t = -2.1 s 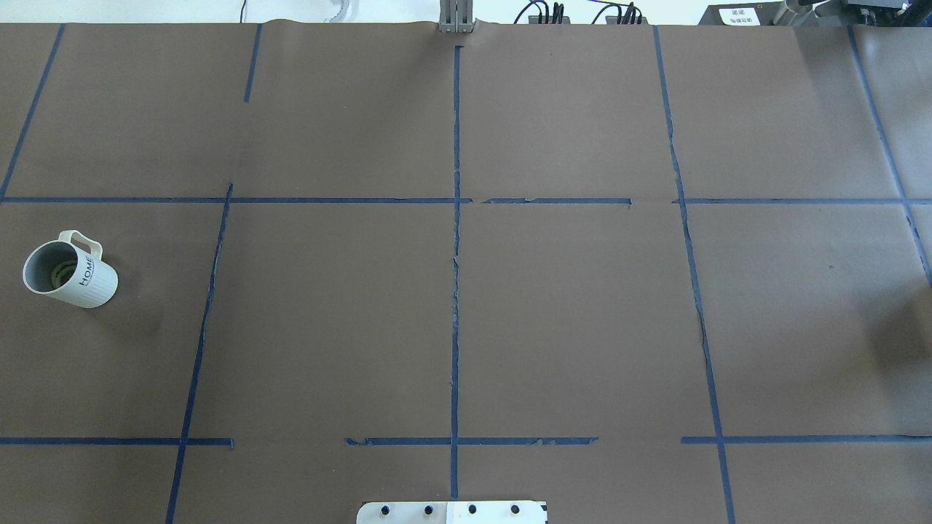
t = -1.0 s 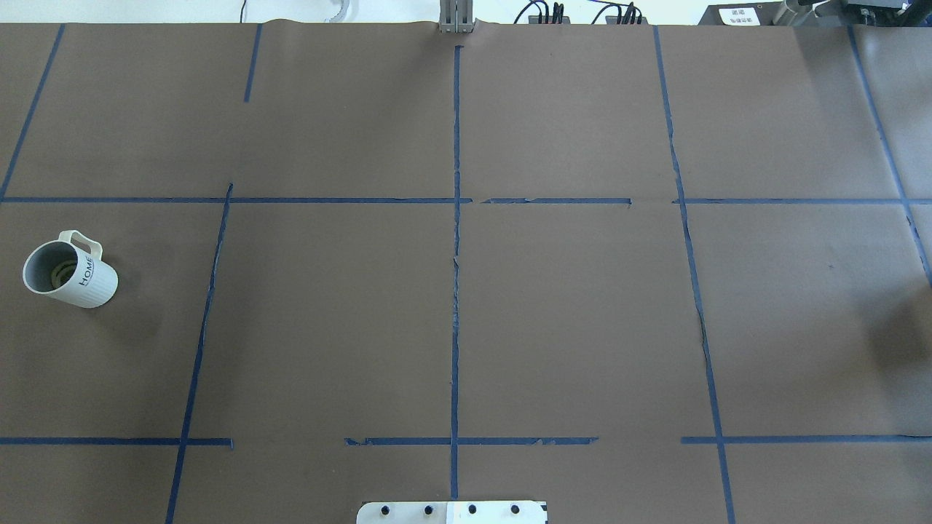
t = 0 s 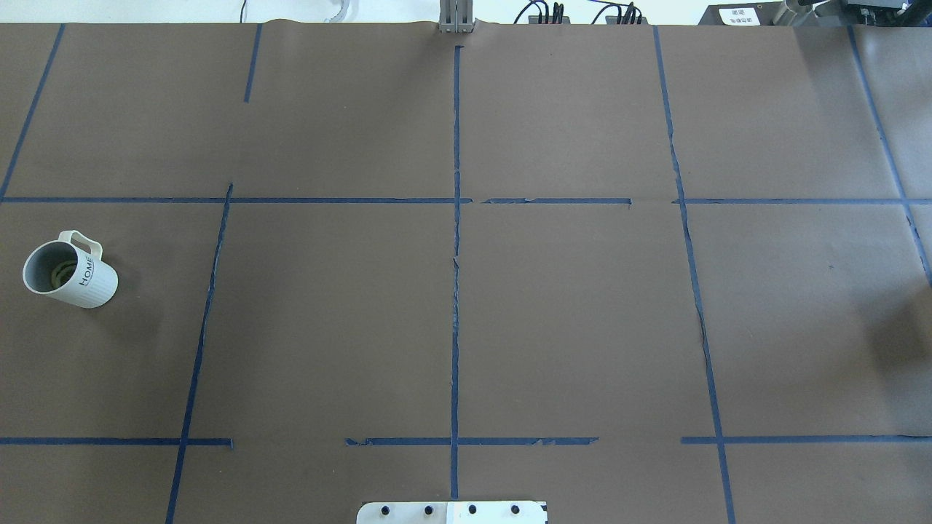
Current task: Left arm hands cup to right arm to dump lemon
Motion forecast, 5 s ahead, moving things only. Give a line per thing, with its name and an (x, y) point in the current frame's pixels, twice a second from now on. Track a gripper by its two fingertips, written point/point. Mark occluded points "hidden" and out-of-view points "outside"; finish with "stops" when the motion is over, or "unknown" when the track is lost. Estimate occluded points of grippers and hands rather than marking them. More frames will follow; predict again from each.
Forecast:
white mug: (71, 272) (71, 272) (71, 272) (71, 272) (71, 272) (70, 268) (75, 249) (106, 209) (174, 186) (245, 188) (289, 184)
lemon: (66, 274) (66, 274) (66, 274) (66, 274) (66, 274) (66, 274) hidden hidden hidden hidden (307, 188)
robot's left gripper: outside outside/(9, 255) outside/(54, 273) (4, 275)/(61, 275) (21, 277)/(54, 276) (32, 276)/(40, 276) (31, 254)/(33, 254) (61, 212)/(64, 211) (134, 186)/(137, 185) (215, 202)/(217, 201) (255, 198)/(257, 196)
robot's right gripper: outside outside outside outside outside outside outside outside (852, 195)/(881, 160) (709, 196)/(739, 162) (572, 175)/(611, 139)

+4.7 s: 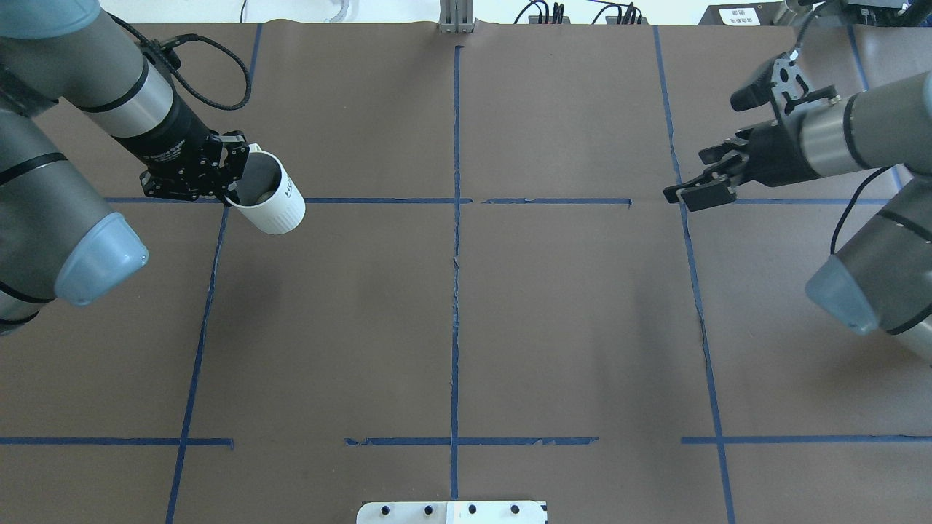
white mug: (266, 191) (301, 181) (340, 179) (379, 178) (406, 190) (432, 203) (452, 223) (456, 225) (460, 226) (462, 227) (455, 233)
lemon: hidden (307, 188) (341, 186) (379, 183) (406, 196) (432, 209) (451, 229) (455, 232) (458, 233) (460, 234) hidden
robot's left gripper: (231, 201)/(234, 199) (266, 194)/(268, 192) (308, 184)/(310, 182) (352, 194)/(354, 192) (386, 209)/(388, 207) (405, 220)/(407, 218) (423, 240)/(425, 238) (429, 244)/(431, 242) (433, 243)/(435, 241) stops
robot's right gripper: (665, 194)/(697, 158) (534, 186)/(577, 151) (466, 237)/(515, 203) (439, 249)/(487, 210) (435, 253)/(483, 212) (434, 253)/(482, 212) (434, 254)/(481, 213) (434, 254)/(481, 213) (434, 255)/(481, 214) (434, 256)/(481, 215) (433, 260)/(477, 222)

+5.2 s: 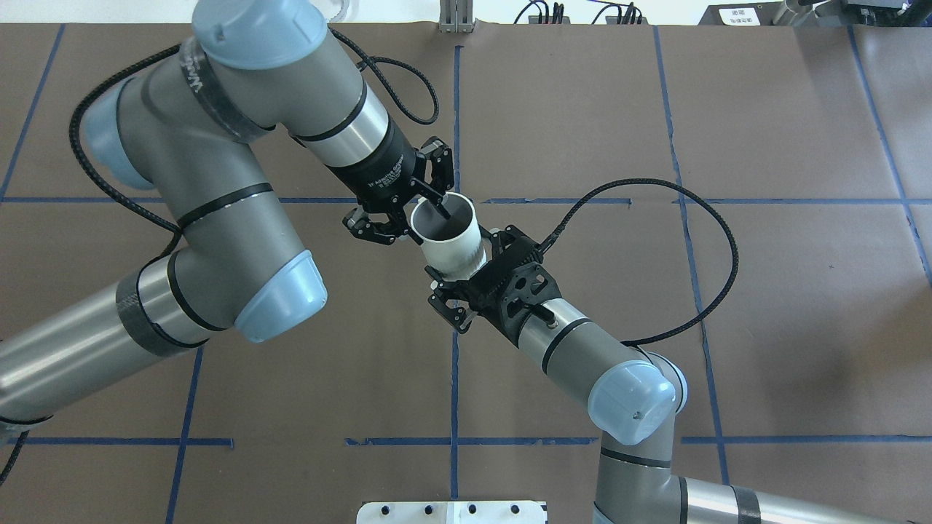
white mug: (450, 237) (451, 240) (465, 219) (530, 199) (650, 196) (787, 200) (891, 202) hidden hidden hidden hidden
robot's left gripper: (422, 236)/(442, 217) (351, 225)/(406, 183) (288, 218)/(344, 187) (168, 204)/(228, 199) (43, 196)/(102, 205) (29, 195)/(93, 199) (57, 201)/(121, 202) (63, 200)/(127, 202) stops
robot's right gripper: (430, 267)/(472, 229) (432, 270)/(474, 232) (441, 252)/(484, 216) (505, 223)/(549, 192) (639, 229)/(684, 200) (769, 218)/(820, 190) (889, 240)/outside outside outside outside outside

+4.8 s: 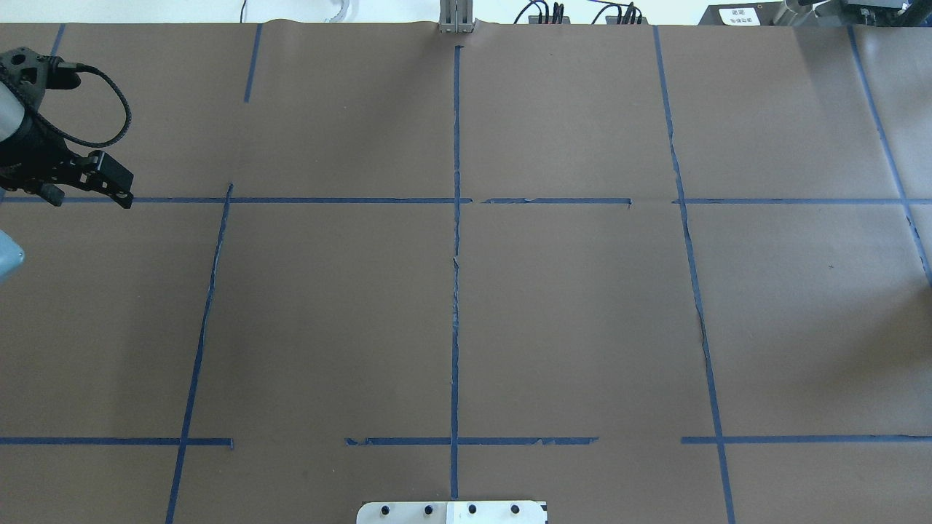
white mug: hidden hidden hidden hidden hidden hidden hidden hidden hidden (803, 146) (645, 145)
robot's left gripper: (64, 200)/(128, 203) (64, 200)/(129, 202) (65, 199)/(129, 202) (67, 201)/(131, 203) (67, 201)/(131, 204) (67, 203)/(131, 205) (66, 205)/(130, 207) (65, 206)/(130, 207) (79, 213)/(142, 215) (144, 209)/(204, 215) (202, 195)/(266, 196)
robot's right gripper: outside outside outside outside outside outside outside outside (914, 192)/outside (762, 165)/(795, 145) (612, 169)/(649, 146)

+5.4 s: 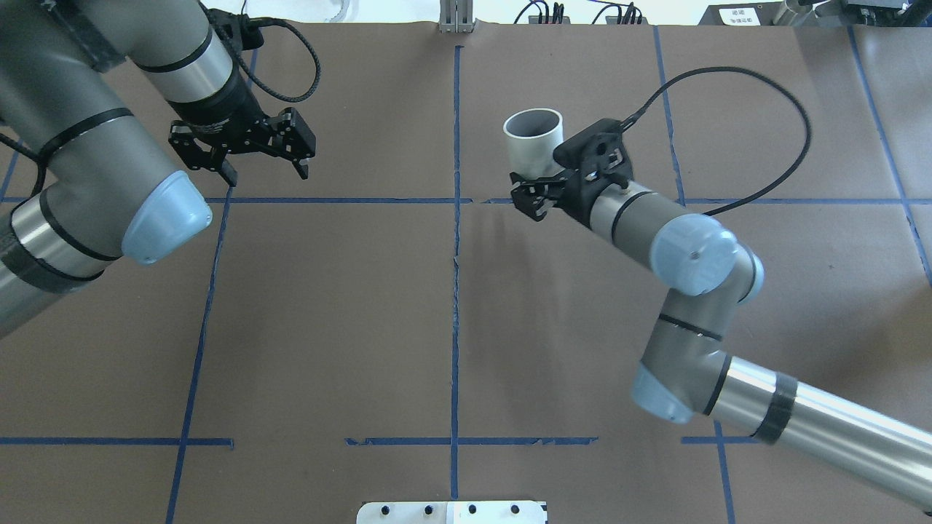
white mug: (534, 144) (495, 163) (455, 182) (437, 191) (436, 192) stops
robot's left gripper: (237, 182)/(302, 175) (292, 166)/(357, 149) (333, 175)/(393, 155) (376, 179)/(421, 161) (384, 195)/(422, 180) (394, 204)/(412, 197) (398, 203)/(410, 199) (399, 202)/(411, 198) stops
robot's right gripper: (516, 177)/(557, 151) (439, 211)/(485, 187) (420, 215)/(466, 193) (416, 217)/(463, 194) (415, 218)/(461, 196) (415, 219)/(462, 197) (416, 219)/(462, 197) (415, 220)/(461, 198) (414, 221)/(461, 198) (417, 226)/(468, 201) (417, 228)/(468, 203)

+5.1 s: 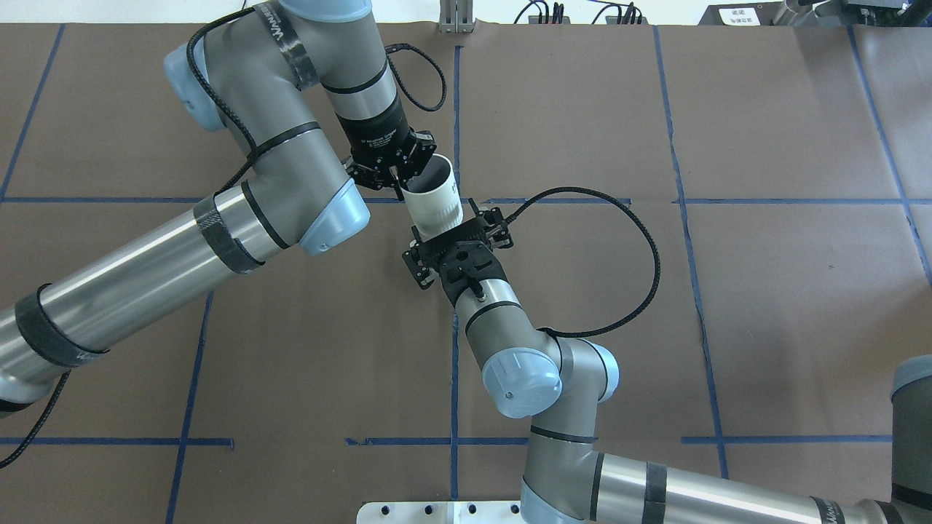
white mug: (431, 196) (388, 160) (283, 145) (189, 166) (120, 201) (56, 235) (65, 242) (84, 252) stops
robot's left gripper: (402, 195)/(405, 194) (373, 159)/(375, 158) (255, 143)/(258, 142) (116, 167)/(119, 166) (37, 206)/(40, 206) (14, 229)/(18, 229) (35, 240)/(38, 240) (51, 249)/(54, 249) (47, 251)/(53, 251) (5, 246)/(50, 251) outside
robot's right gripper: (417, 229)/(468, 203) (414, 230)/(466, 204) (407, 212)/(461, 187) (442, 170)/(494, 147) (537, 134)/(589, 114) (660, 124)/(712, 113) (742, 123)/(795, 107) (801, 131)/(853, 114) (812, 135)/(863, 118) (841, 152)/(892, 133) (911, 175)/outside

